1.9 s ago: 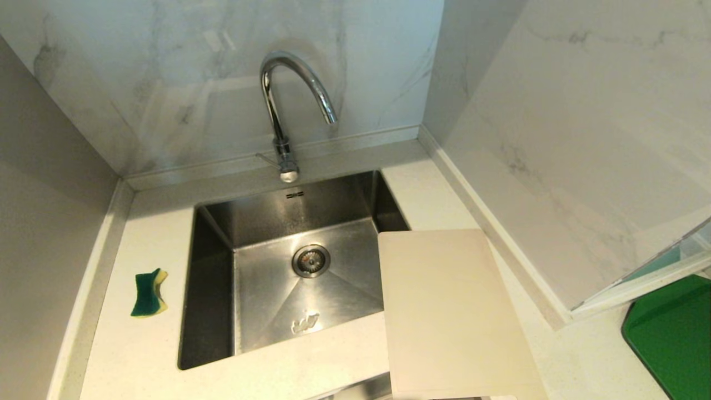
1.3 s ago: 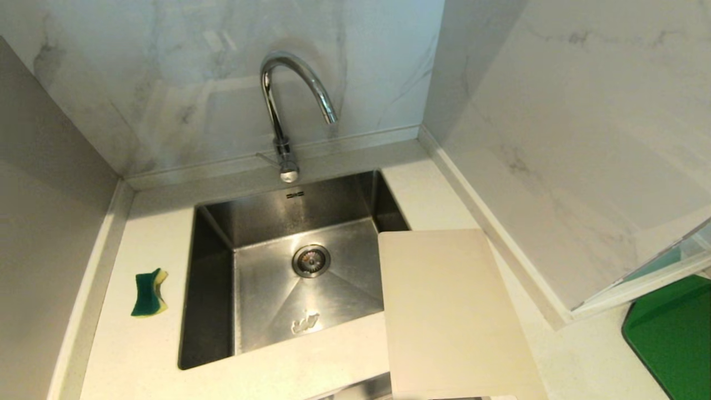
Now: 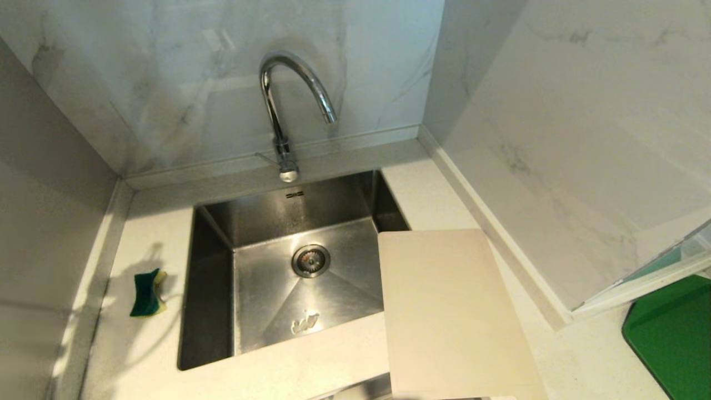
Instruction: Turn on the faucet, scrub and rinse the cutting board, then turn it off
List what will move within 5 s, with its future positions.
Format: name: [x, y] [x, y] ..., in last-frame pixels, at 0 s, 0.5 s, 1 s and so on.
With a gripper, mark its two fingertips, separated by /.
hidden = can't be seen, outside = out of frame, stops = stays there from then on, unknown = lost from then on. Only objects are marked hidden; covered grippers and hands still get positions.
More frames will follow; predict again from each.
robot's left gripper: outside [74, 61]/[75, 61] [183, 108]/[184, 108] [229, 142]/[234, 142] [236, 152]/[265, 152] [246, 166]/[281, 151] [235, 163]/[273, 138] [231, 169]/[269, 142] [234, 173]/[271, 145] [238, 184]/[273, 156] [236, 181]/[271, 154]

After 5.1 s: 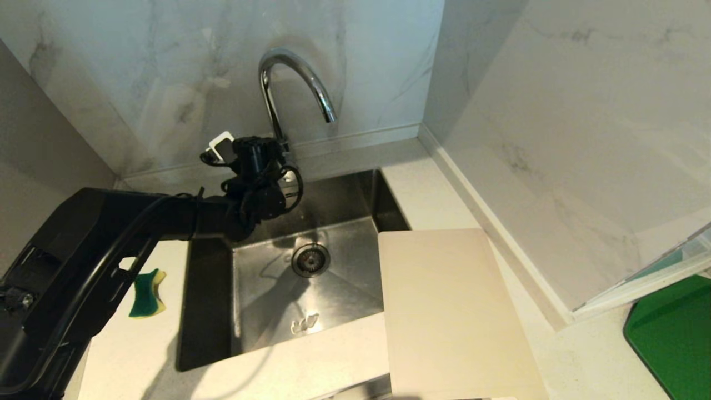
robot's left gripper: [235, 180]/[271, 153] [230, 182]/[265, 155] [220, 181]/[255, 154] [223, 182]/[258, 155] [228, 187]/[262, 161] [228, 188]/[261, 161] [235, 194]/[263, 164] [237, 198]/[265, 166] [242, 202]/[268, 169] [242, 199]/[270, 167] [242, 176]/[275, 143]

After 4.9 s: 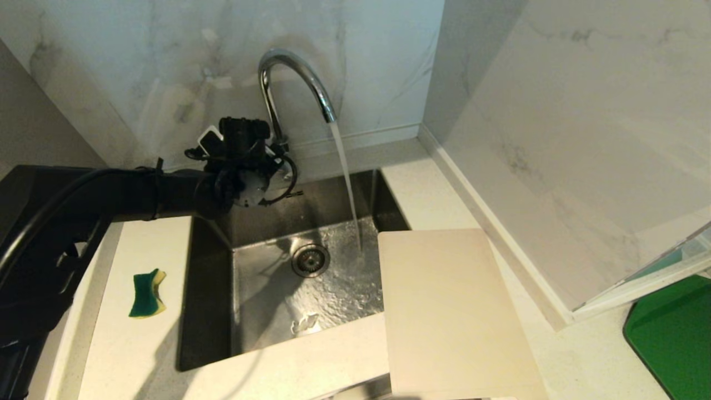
robot's left gripper: [244, 182]/[275, 149] [221, 171]/[260, 138] [189, 162]/[215, 144] [149, 230]/[151, 230] [115, 285]/[135, 278] [87, 316]/[136, 297] [103, 318]/[156, 295] [115, 305]/[167, 280] [114, 308]/[166, 282] [129, 305]/[154, 292] [147, 293]/[148, 293]

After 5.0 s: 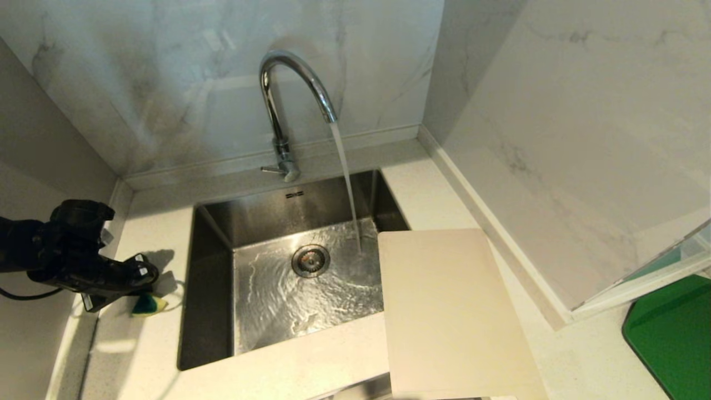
green and yellow sponge: [148, 292] [140, 253] [108, 179] [27, 93] hidden hidden hidden hidden hidden hidden hidden
robot's left gripper: [147, 293]/[148, 293] [143, 254]/[144, 253] [115, 177]/[116, 177] [32, 94]/[34, 93] outside outside outside outside outside outside outside

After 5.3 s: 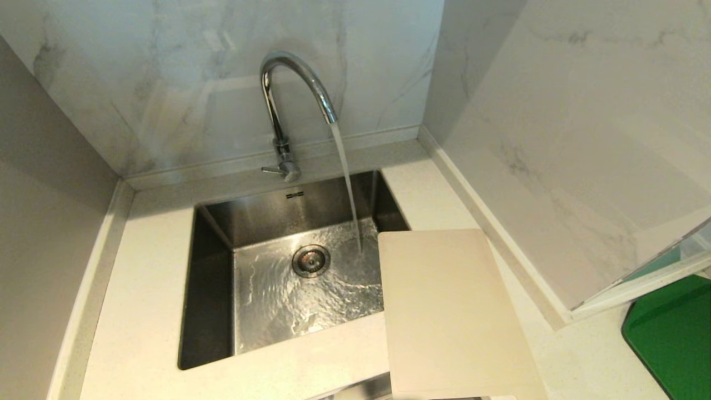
robot's right gripper: outside outside outside outside [698, 237]/[699, 236] [601, 320]/[602, 319] outside/[569, 398] outside/[517, 376] outside/[505, 394] outside outside

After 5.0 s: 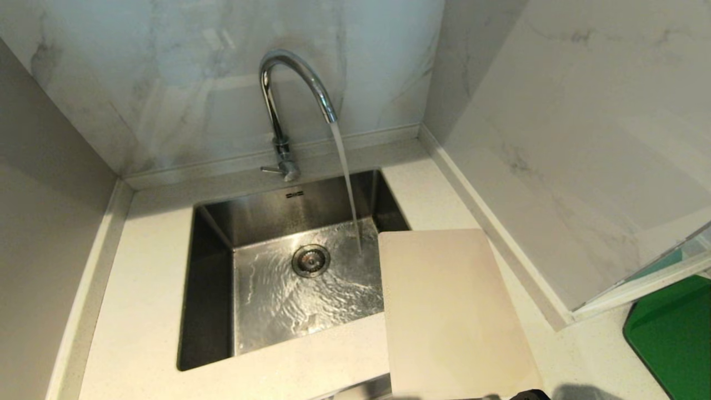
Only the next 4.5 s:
robot's right gripper: outside outside outside outside/[473, 398] outside outside outside outside outside/[482, 390] outside/[494, 356]

